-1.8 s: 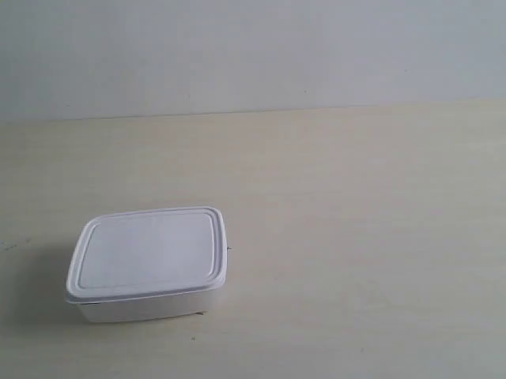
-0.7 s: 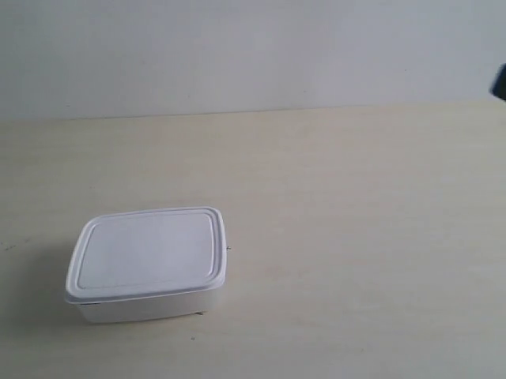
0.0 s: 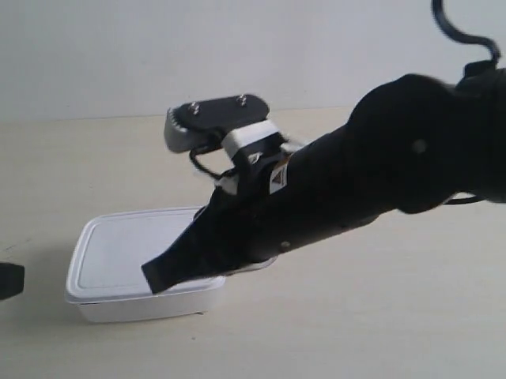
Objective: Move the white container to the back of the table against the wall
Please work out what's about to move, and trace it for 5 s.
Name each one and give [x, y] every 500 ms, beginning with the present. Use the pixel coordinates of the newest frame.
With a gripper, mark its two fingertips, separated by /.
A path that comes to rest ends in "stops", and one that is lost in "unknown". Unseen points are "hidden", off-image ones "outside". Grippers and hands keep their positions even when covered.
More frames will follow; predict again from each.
white lidded container: [147, 265] [147, 265] [147, 265] [147, 265] [147, 265] [147, 265] [148, 264] [154, 235] [158, 222] [158, 212] [160, 198]
left gripper: [21, 287]/[21, 272] [52, 306]/[52, 293] [73, 329]/[73, 316] [76, 345]/[77, 332] [82, 339]/[83, 327] [94, 324]/[95, 313] [99, 321]/[100, 310] [102, 278]/[102, 269] [116, 277]/[116, 268] [125, 261]/[125, 251] [131, 240]/[133, 230]
right gripper: [153, 288]/[146, 270] [147, 326]/[140, 310] [144, 349]/[136, 333] [144, 349]/[137, 334] [145, 349]/[138, 334] [143, 344]/[136, 329] [144, 345]/[137, 331] [154, 294]/[149, 281] [165, 273]/[161, 261] [169, 263]/[165, 251] [160, 253]/[156, 241]

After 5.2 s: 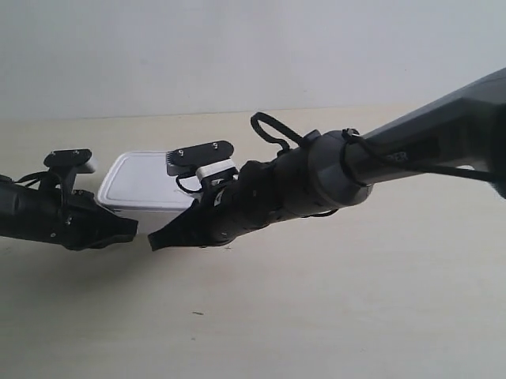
white lidded container: [161, 192] [170, 173] [175, 159] [179, 151] [184, 142] [188, 136] [191, 130] [193, 122] [194, 118] stops
left gripper: [134, 233]/[136, 223] [144, 209]/[146, 201] [152, 191]/[154, 184] [167, 180]/[169, 173] [182, 174]/[184, 168] [189, 169]/[189, 162] [198, 165]/[200, 159] [208, 159]/[209, 152] [208, 154]/[209, 148] [196, 151]/[198, 144] [170, 134]/[173, 126]
right gripper: [154, 248]/[150, 236] [163, 221]/[160, 211] [178, 202]/[176, 192] [184, 197]/[182, 188] [185, 190]/[182, 181] [190, 183]/[188, 173] [191, 185]/[189, 174] [190, 186]/[186, 177] [195, 189]/[191, 179] [195, 191]/[191, 182] [207, 194]/[203, 184]

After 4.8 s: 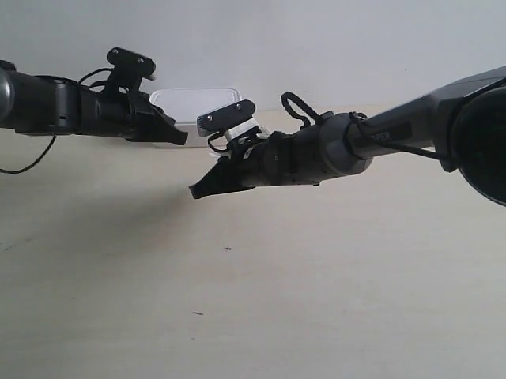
left gripper: [183, 142]/[186, 135] [149, 122]/[153, 113] outside outside outside outside outside outside outside outside outside
right gripper: [195, 197]/[191, 188] [225, 190]/[220, 179] [308, 157]/[287, 103] [375, 130]/[342, 43] outside outside outside outside outside outside outside

